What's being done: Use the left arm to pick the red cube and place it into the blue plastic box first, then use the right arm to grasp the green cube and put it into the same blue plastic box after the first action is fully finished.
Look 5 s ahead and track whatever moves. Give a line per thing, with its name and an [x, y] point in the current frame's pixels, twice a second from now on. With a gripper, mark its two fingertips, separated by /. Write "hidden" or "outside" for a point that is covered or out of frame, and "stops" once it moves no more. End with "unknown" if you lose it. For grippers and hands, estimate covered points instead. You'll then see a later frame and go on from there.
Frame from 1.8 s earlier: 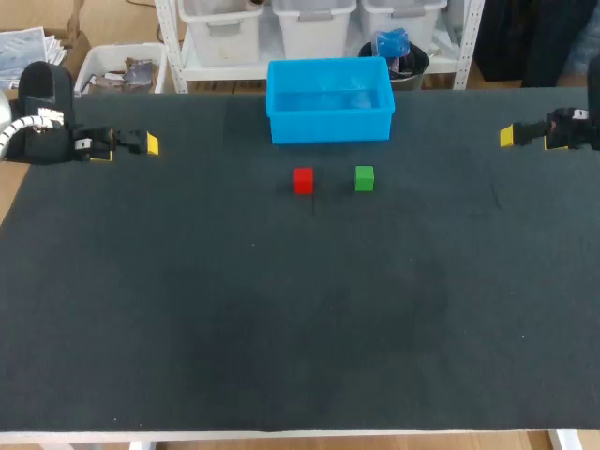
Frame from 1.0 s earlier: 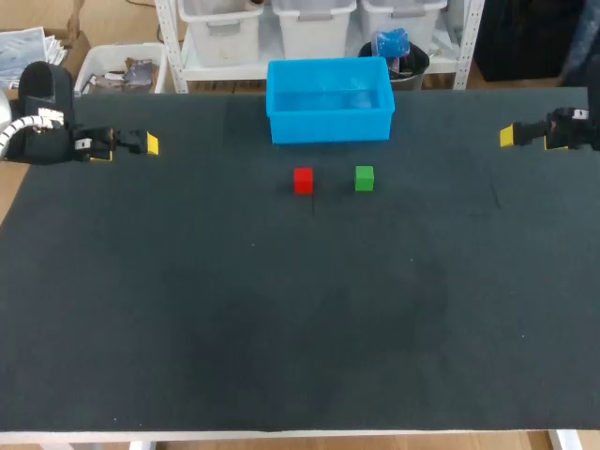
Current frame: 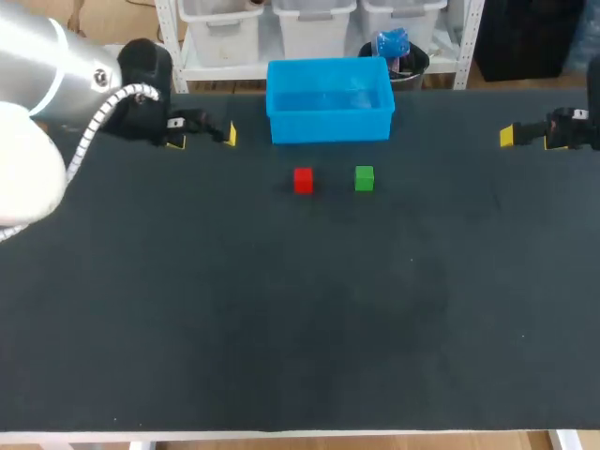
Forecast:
left gripper: [234, 139]/[184, 144] [238, 138]/[186, 143] [246, 141]/[193, 142] [277, 136]/[221, 133] [295, 140]/[238, 138] [303, 150]/[246, 149] [309, 160]/[252, 162] [315, 170]/[259, 174] [314, 180]/[260, 184] [315, 183]/[262, 186] [321, 184]/[268, 186]

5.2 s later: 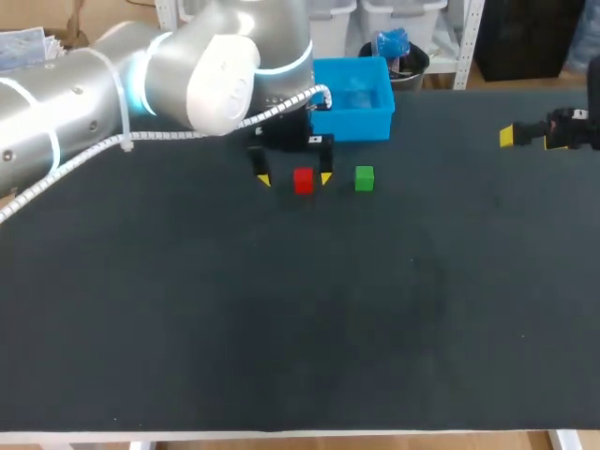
red cube: [303, 181] [303, 181] [303, 181] [302, 179] [297, 161] [289, 121] [265, 110] [257, 113] [267, 104] [279, 91] [291, 79]
left gripper: [323, 185]/[270, 186] [327, 185]/[273, 186] [326, 189]/[278, 191] [315, 188]/[288, 190] [308, 171]/[288, 172] [301, 132]/[281, 132] [280, 121]/[259, 120] [273, 122]/[252, 121] [282, 113]/[261, 111] [293, 100]/[272, 98] [303, 88]/[284, 85]

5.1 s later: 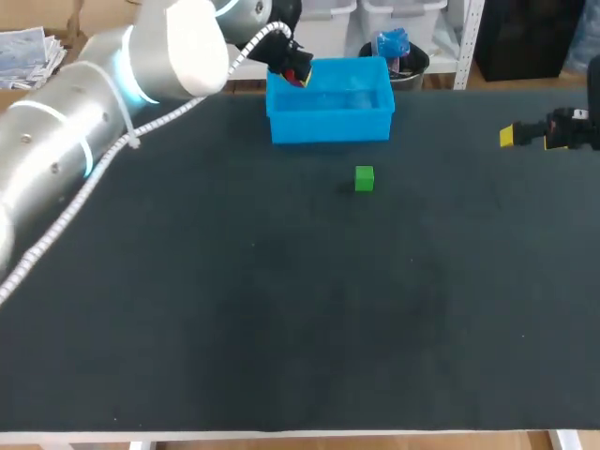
red cube: [293, 76] [301, 98] [306, 112] stops
left gripper: [306, 85]/[286, 82] [316, 91]/[286, 84] [311, 91]/[274, 83] [286, 85]/[245, 76] [257, 92]/[214, 82] [219, 140]/[178, 127] [200, 158]/[161, 141] [206, 160]/[170, 141] stops
right gripper: [501, 139]/[546, 144] [501, 139]/[546, 144] [501, 139]/[546, 144] [501, 139]/[546, 144] [501, 139]/[546, 144] [501, 139]/[546, 144] [501, 139]/[546, 144] [491, 137]/[537, 143] [442, 130]/[491, 136] [416, 127]/[467, 133] [391, 139]/[446, 141]

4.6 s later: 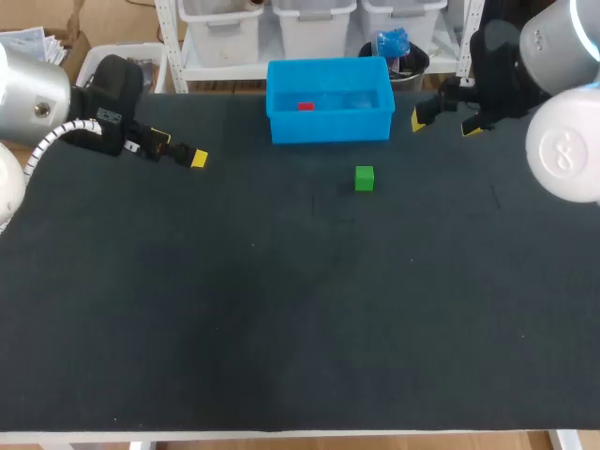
green cube: [364, 178] [364, 178] [364, 178] [364, 178] [364, 178] [364, 178] [364, 178] [365, 178] [367, 160] [365, 116] [365, 103]
right gripper: [412, 127]/[463, 132] [386, 142]/[441, 143] [363, 156]/[422, 153] [355, 160]/[413, 156] [346, 164]/[403, 160] [344, 172]/[399, 168] [346, 181]/[398, 178] [351, 184]/[388, 182] [356, 167]/[377, 165] [354, 125]/[376, 120] [354, 113]/[376, 109]

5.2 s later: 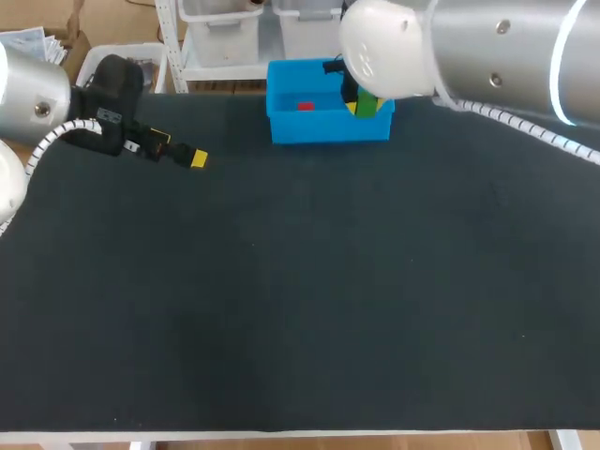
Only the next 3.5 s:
green cube: [367, 104] [367, 89] [370, 83] [368, 77] [359, 72] [352, 72] [347, 82] [343, 87]
right gripper: [354, 114]/[377, 111] [352, 98]/[375, 98] [355, 90]/[377, 90] [354, 84]/[376, 84] [347, 78]/[368, 78] [340, 77]/[361, 78] [335, 83]/[358, 86] [332, 86]/[355, 90]

